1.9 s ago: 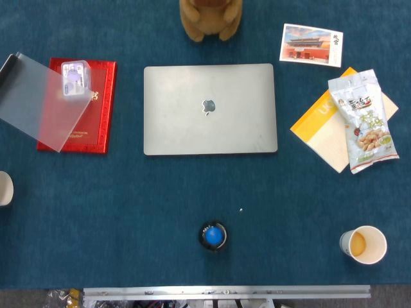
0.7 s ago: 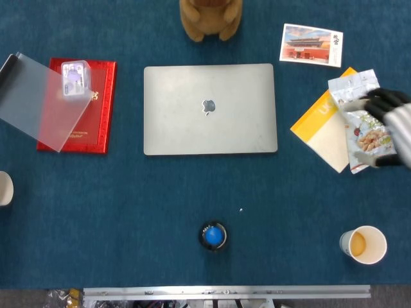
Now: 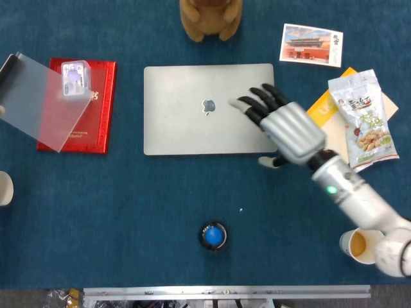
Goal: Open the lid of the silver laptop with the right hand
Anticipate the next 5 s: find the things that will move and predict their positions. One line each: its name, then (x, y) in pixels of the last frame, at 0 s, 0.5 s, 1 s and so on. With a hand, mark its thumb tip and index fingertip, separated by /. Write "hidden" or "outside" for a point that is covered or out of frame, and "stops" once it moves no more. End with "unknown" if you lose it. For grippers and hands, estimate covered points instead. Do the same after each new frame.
silver laptop: (210, 109) (210, 109) (210, 109) (210, 109) (209, 108) (207, 103) (206, 98) (204, 93) stops
left robot hand: (0, 140)/(4, 110) (0, 139)/(6, 110) outside outside outside outside outside (2, 145)/(12, 119) (33, 150)/(46, 129) (69, 161)/(87, 132) (102, 169)/(124, 136)
right robot hand: (260, 160)/(230, 101) (226, 159)/(192, 105) (211, 157)/(177, 106) (207, 158)/(173, 107) (206, 155)/(172, 106) (200, 148)/(170, 105) (198, 140)/(168, 99) (195, 129)/(162, 87) (195, 119)/(161, 77) (195, 113)/(161, 70) (195, 108)/(161, 64)

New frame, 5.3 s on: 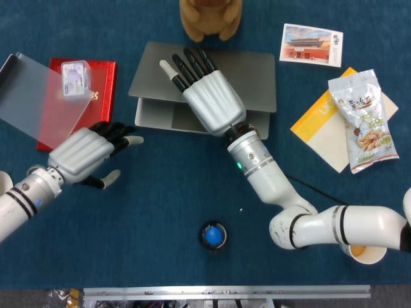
silver laptop: (205, 90) (205, 90) (206, 90) (207, 90) (207, 88) (208, 81) (208, 74) stops
left robot hand: (119, 171)/(143, 140) (136, 164)/(159, 135) (138, 163)/(160, 135) (141, 165)/(161, 137) (142, 166)/(161, 137) (143, 166)/(161, 137) (143, 166)/(162, 137) (142, 165)/(161, 137) (141, 164)/(160, 135) (136, 148)/(153, 115) (84, 118)/(98, 76)
right robot hand: (196, 105)/(161, 62) (198, 103)/(163, 60) (201, 102)/(166, 59) (209, 92)/(174, 47) (227, 64)/(195, 20) (248, 33)/(219, 0) (265, 15)/(241, 0) (275, 8)/(256, 0) (272, 3)/(256, 0) (293, 3)/(287, 0) (371, 27)/(369, 0)

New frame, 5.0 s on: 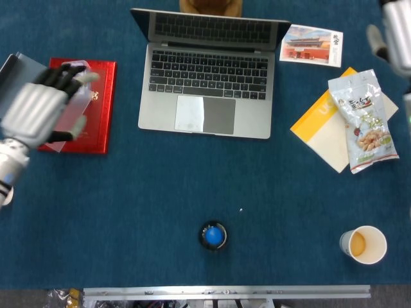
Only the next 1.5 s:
left robot hand: (84, 118)/(98, 76) (9, 113)/(8, 65) outside outside

